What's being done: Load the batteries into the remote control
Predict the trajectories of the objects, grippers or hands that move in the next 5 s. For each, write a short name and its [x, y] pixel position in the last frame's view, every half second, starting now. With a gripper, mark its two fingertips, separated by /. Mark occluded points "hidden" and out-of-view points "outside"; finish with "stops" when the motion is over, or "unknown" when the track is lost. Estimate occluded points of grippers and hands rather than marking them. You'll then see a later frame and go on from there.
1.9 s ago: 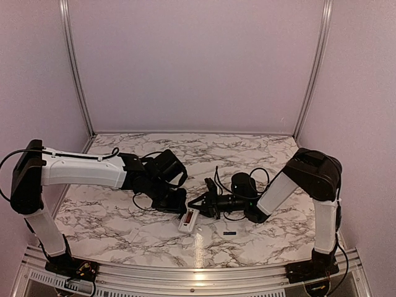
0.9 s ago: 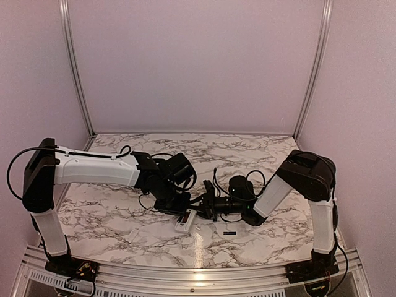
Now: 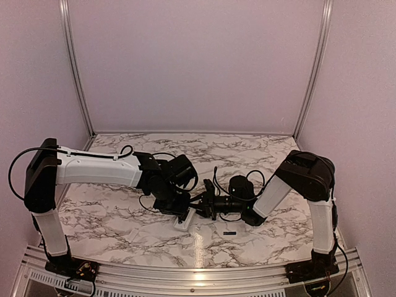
black battery: [182, 218] [182, 218] [182, 217] [182, 217] [184, 221] [186, 224] stops
robot's left gripper: [178, 213]/[185, 215] [180, 211]/[188, 213] [181, 211]/[189, 213] [165, 189]/[189, 193] [161, 188]/[171, 203] [176, 212]/[177, 225] [182, 225]/[182, 236] [185, 225]/[185, 234] [187, 225]/[187, 232] [187, 227]/[187, 233] [187, 229]/[187, 232]
robot's right gripper: [186, 203]/[187, 206] [186, 203]/[187, 206] [186, 203]/[187, 206] [184, 203]/[185, 207] [184, 208]/[184, 211] [184, 210]/[185, 213] stops

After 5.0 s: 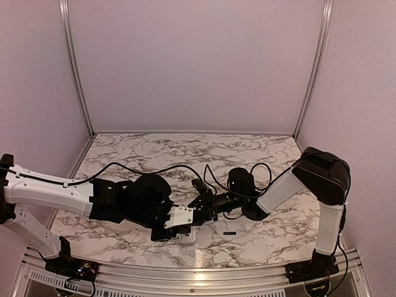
white remote control: [188, 225] [188, 224] [189, 224] [191, 220] [195, 208] [200, 199] [202, 199] [206, 196] [237, 186] [252, 188] [254, 190]
black battery: [186, 226] [186, 226] [186, 225] [188, 221] [192, 211] [197, 203] [199, 202] [203, 200] [234, 189] [249, 190] [252, 191]
robot's left gripper: [187, 229]/[187, 232] [189, 228]/[189, 231] [189, 226]/[189, 227] [188, 213]/[189, 220] [171, 173]/[189, 195] [185, 196]/[199, 204] [190, 196]/[201, 200] [195, 197]/[204, 201] [204, 199]/[216, 211] [225, 226]/[229, 236] [229, 229]/[231, 236]
robot's right gripper: [183, 212]/[183, 215] [183, 212]/[184, 215] [184, 210]/[185, 213] [185, 207]/[185, 210] [192, 192]/[193, 194] [196, 187]/[198, 188] [198, 186]/[200, 187] [202, 185]/[204, 186] [238, 175]/[239, 176] [254, 177]/[256, 179] [256, 178]/[257, 180]

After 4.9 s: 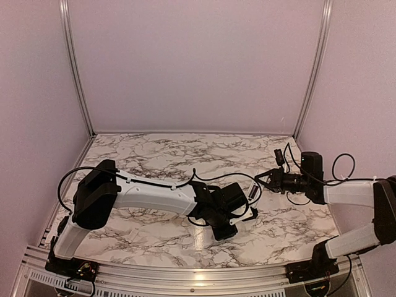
white remote control: [254, 189] [256, 191] [248, 195] [245, 193] [235, 194] [217, 192] [210, 190] [210, 189] [210, 189] [209, 188] [201, 195]
black battery: [252, 191] [253, 193] [245, 197] [242, 196] [232, 197] [213, 195] [207, 192] [207, 191] [207, 191] [206, 191] [198, 198]
black battery: hidden hidden hidden hidden hidden [194, 180] [207, 187] [209, 189] hidden [210, 191] [202, 199]
robot's left gripper: [229, 228]/[232, 236] [221, 233]/[222, 234] [170, 223]/[171, 224] [167, 222]/[170, 225] [169, 209]/[171, 211] [195, 179]/[197, 180] [208, 183]/[210, 183] [210, 185]/[212, 186] [208, 183]/[214, 186] [186, 170]/[209, 177] [179, 181]/[189, 196]
robot's right gripper: [255, 178]/[257, 179] [256, 179]/[257, 181] [246, 184]/[248, 185] [243, 182]/[245, 183] [234, 183]/[236, 184] [214, 181]/[215, 183] [209, 177]/[210, 180] [209, 174]/[209, 176] [209, 174]/[209, 176] [209, 176]/[209, 178] [201, 180]/[202, 182]

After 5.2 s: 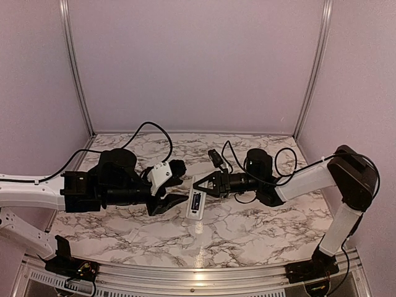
white remote control: [197, 198] [191, 214] [190, 214] [189, 215] [189, 216] [189, 217] [191, 222] [192, 226] [192, 223] [193, 209] [195, 198]
black battery: [194, 202] [189, 216] [188, 217] [187, 218] [186, 219] [187, 221] [189, 225] [191, 229] [190, 226] [190, 213] [192, 203]
black battery: [198, 202] [192, 216] [191, 217] [190, 218] [190, 219] [191, 221] [193, 225] [194, 229] [194, 226] [194, 213] [195, 203]
robot's left gripper: [182, 183]/[187, 198] [186, 202]/[187, 210] [186, 208]/[186, 215] [187, 209]/[187, 215] [186, 208]/[187, 214] [188, 211]/[188, 215] [190, 218]/[190, 221] [192, 222]/[191, 223] [193, 223]/[193, 225] [184, 204]/[187, 218] [171, 173]/[191, 191]
robot's right gripper: [194, 187]/[194, 188] [186, 202]/[187, 203] [185, 203]/[186, 204] [183, 202]/[184, 204] [182, 204]/[183, 205] [182, 205]/[183, 206] [184, 210]/[185, 211] [185, 213]/[186, 214] [185, 210]/[186, 212] [187, 197]/[188, 198] [191, 185]/[191, 185]

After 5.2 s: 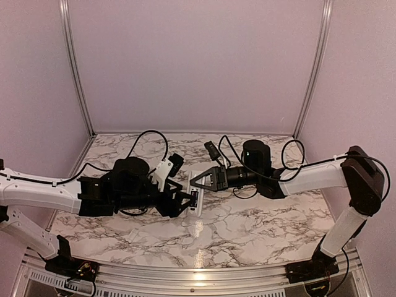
white remote control: [196, 194] [197, 191] [201, 188] [199, 194] [195, 198] [192, 198] [186, 214] [183, 224] stops
black battery: [192, 199] [193, 196] [198, 193] [196, 198] hidden hidden hidden hidden [178, 223] stops
black battery: [196, 199] [197, 197] [201, 194] [199, 198] hidden hidden hidden hidden [179, 225] stops
robot's left gripper: [181, 187]/[195, 198] [187, 187]/[198, 193] [171, 189]/[187, 197] [168, 195]/[187, 203] [184, 199]/[203, 206] [190, 197]/[203, 201] [176, 211]/[186, 220] [180, 221]/[187, 232] [175, 215]/[185, 233] [133, 217]/[143, 222] [131, 224]/[138, 227]
robot's right gripper: [191, 183]/[191, 183] [192, 179]/[193, 179] [197, 175]/[198, 176] [197, 186]/[198, 188] [192, 187]/[193, 188] [192, 185]/[194, 187] [218, 166]/[229, 168] [230, 156]/[245, 156] [229, 159]/[243, 157] [220, 170]/[230, 167] [218, 173]/[226, 170]

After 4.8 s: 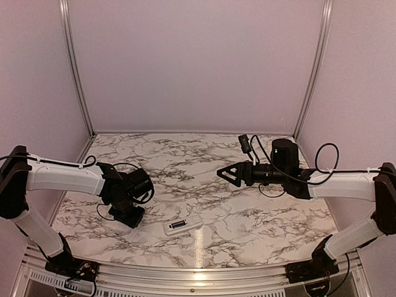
white battery cover: [132, 235] [132, 235] [134, 236] [137, 232] [146, 218] [166, 169] [165, 156] [158, 152] [156, 149] [157, 148] [158, 146]
robot's left gripper: [130, 222]/[137, 225] [134, 226]/[139, 228] [137, 228]/[142, 230] [138, 228]/[141, 230] [153, 209]/[155, 210] [171, 143]/[172, 143] [153, 135]/[152, 137] [150, 135]/[149, 138] [150, 134]/[149, 137] [150, 135]/[148, 138] [148, 119]/[148, 139]
robot's right gripper: [218, 173]/[226, 170] [218, 173]/[225, 171] [217, 173]/[224, 171] [216, 173]/[223, 171] [215, 172]/[221, 169] [208, 160]/[202, 150] [181, 161]/[173, 166] [170, 151]/[158, 157] [163, 158]/[153, 162] [159, 163]/[156, 164] [160, 160]/[159, 161]

